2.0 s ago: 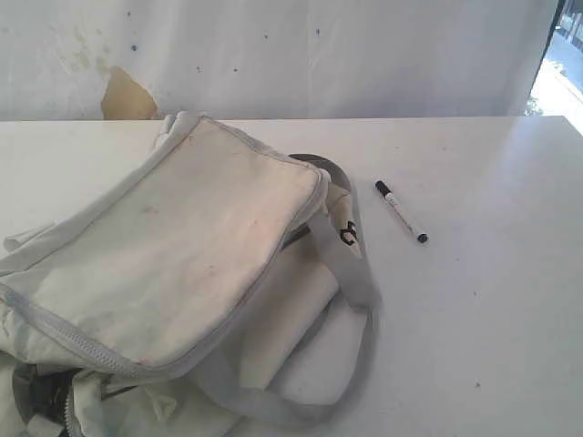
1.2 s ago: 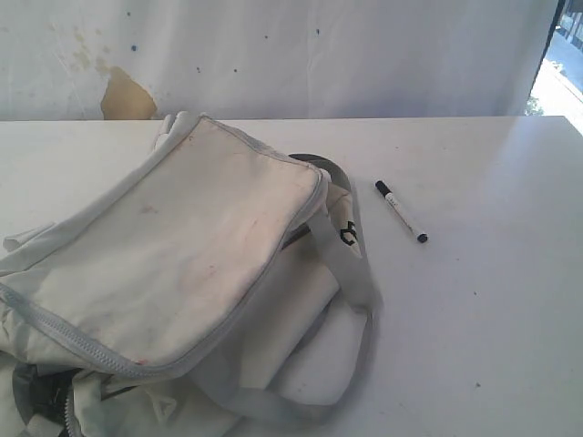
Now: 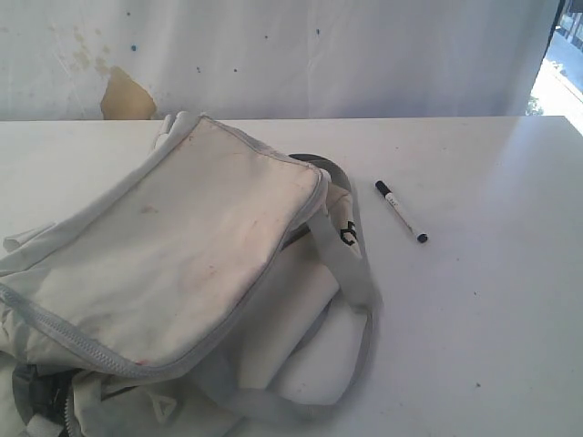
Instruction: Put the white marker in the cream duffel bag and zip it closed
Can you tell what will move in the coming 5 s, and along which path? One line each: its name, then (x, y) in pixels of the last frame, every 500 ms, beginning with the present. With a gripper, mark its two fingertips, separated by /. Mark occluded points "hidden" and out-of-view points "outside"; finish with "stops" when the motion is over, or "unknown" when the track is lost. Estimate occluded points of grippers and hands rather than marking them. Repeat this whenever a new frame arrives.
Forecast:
cream duffel bag: (169, 291) (169, 291) (169, 291) (169, 291) (169, 291) (169, 291) (169, 291) (181, 256) (168, 255) (164, 263) (164, 264)
robot's left gripper: outside outside outside/(3, 310) outside/(41, 231) (32, 196)/(102, 193) (59, 210)/(125, 211) (71, 217)/(122, 217) (115, 181)/(118, 180) (97, 174)/(99, 173) (62, 200)/(127, 167) (52, 201)/(120, 176)
robot's right gripper: outside (475, 234)/(525, 241) (450, 232)/(495, 237) (416, 223)/(461, 242) (344, 204)/(385, 227) (273, 193)/(317, 211) (285, 202)/(323, 216) (291, 150)/(295, 151) (262, 129)/(266, 130) (230, 128)/(268, 139) (264, 156)/(308, 159)

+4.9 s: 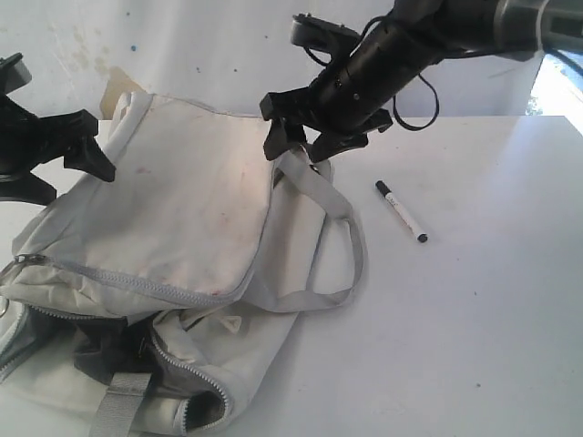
robot's left gripper: (54, 201)/(122, 174) (51, 206)/(120, 183) (50, 209)/(119, 187) (61, 208)/(106, 195) (60, 210)/(104, 198) (49, 211)/(94, 203) (59, 206)/(100, 204) (69, 203)/(102, 202) (80, 205)/(87, 205) stops
robot's right gripper: (265, 154)/(309, 157) (209, 192)/(258, 179) (117, 279)/(152, 230) (17, 314)/(30, 241) outside outside (0, 289)/(8, 241) (7, 279)/(12, 250) (14, 271)/(14, 270) (37, 270)/(39, 264) (13, 316)/(4, 261)

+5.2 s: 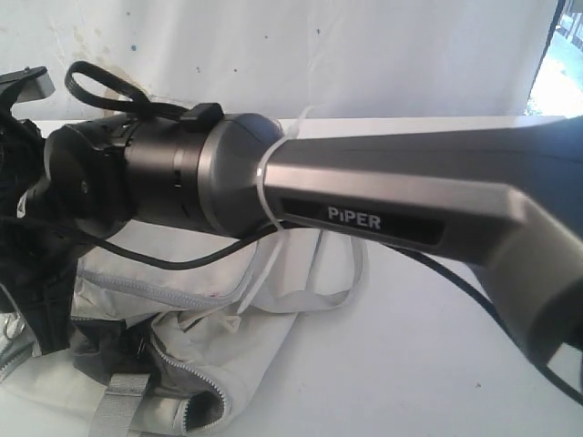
robot's right gripper: (6, 300)/outside (16, 313)/(8, 270) (16, 309)/(9, 267) (17, 298)/(17, 295) (14, 285)/(15, 283) (18, 293)/(24, 284) (16, 324)/(32, 283) (23, 327)/(46, 286) outside/(48, 325) (4, 336)/(54, 327) (10, 328)/(58, 317)

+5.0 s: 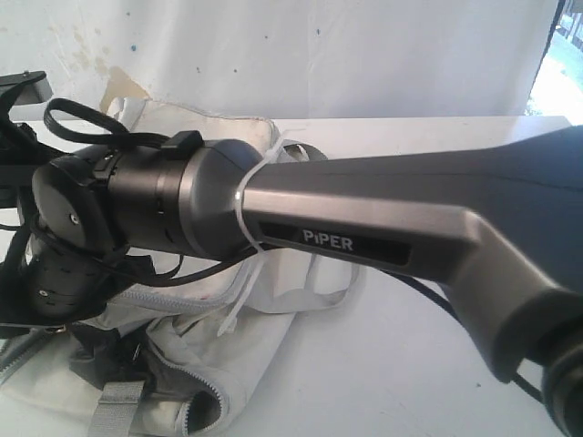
robot's left gripper: (73, 209)/(75, 210) (73, 210)/(75, 210) (72, 210)/(74, 210) (71, 212)/(73, 212) (52, 231)/(79, 228) (28, 232)/(83, 221) (12, 220)/(63, 195) (5, 286)/(56, 259) (37, 271)/(64, 254) (45, 268)/(46, 267) (50, 267)/(52, 266)
robot's right gripper: (9, 327)/(57, 316) (39, 331)/(66, 324) (87, 323)/(92, 321) (98, 315)/(103, 312) (107, 317)/(111, 314) (112, 321)/(116, 317) (110, 319)/(115, 316) (106, 316)/(111, 313) (105, 314)/(110, 311) (107, 315)/(112, 312) (95, 299)/(100, 296)

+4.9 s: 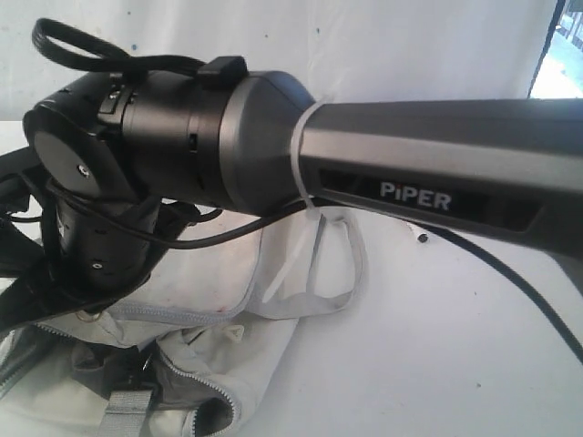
robot's left gripper: (50, 267)/(51, 266) (43, 259)/(45, 258) (39, 257)/(40, 256) (33, 260)/(35, 259) (31, 261)/(32, 260) (31, 261)/(32, 261) (29, 202)/(72, 189) (142, 184)/(163, 238) (214, 222)/(235, 271) (205, 249)/(213, 272) (202, 243)/(202, 245)
robot's right gripper: (100, 304)/(105, 301) (110, 289)/(115, 286) (135, 277)/(139, 274) (203, 265)/(207, 262) (291, 271)/(295, 269) (315, 248)/(319, 247) (304, 235)/(308, 233) (291, 220)/(295, 218) (290, 219)/(294, 217) (288, 215)/(291, 213) (306, 210)/(309, 208)

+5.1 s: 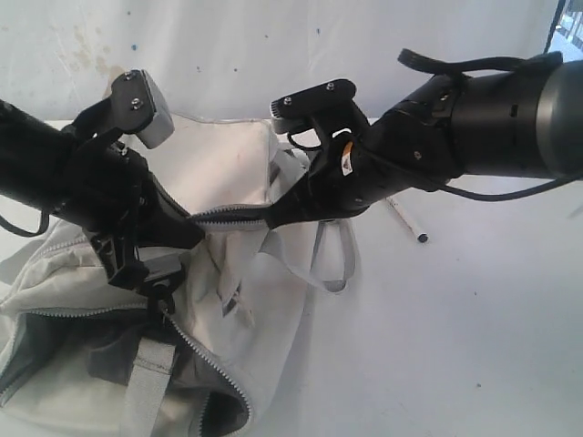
robot's left gripper: (198, 240)/(199, 243) (185, 248)/(186, 251) (181, 255)/(182, 258) (172, 260)/(172, 262) (171, 257)/(172, 259) (169, 236)/(176, 258) (182, 219)/(205, 269) (211, 224)/(232, 278) (218, 253)/(225, 273) (209, 223)/(211, 224) (106, 128)/(108, 128)
robot's right gripper: (312, 203)/(316, 202) (310, 167)/(313, 167) (313, 140)/(316, 140) (303, 125)/(306, 125) (300, 137)/(339, 139) (318, 154)/(367, 148) (335, 209)/(386, 200) (372, 232)/(428, 219) (369, 228)/(425, 215) (369, 227)/(425, 214) (366, 217)/(420, 202)

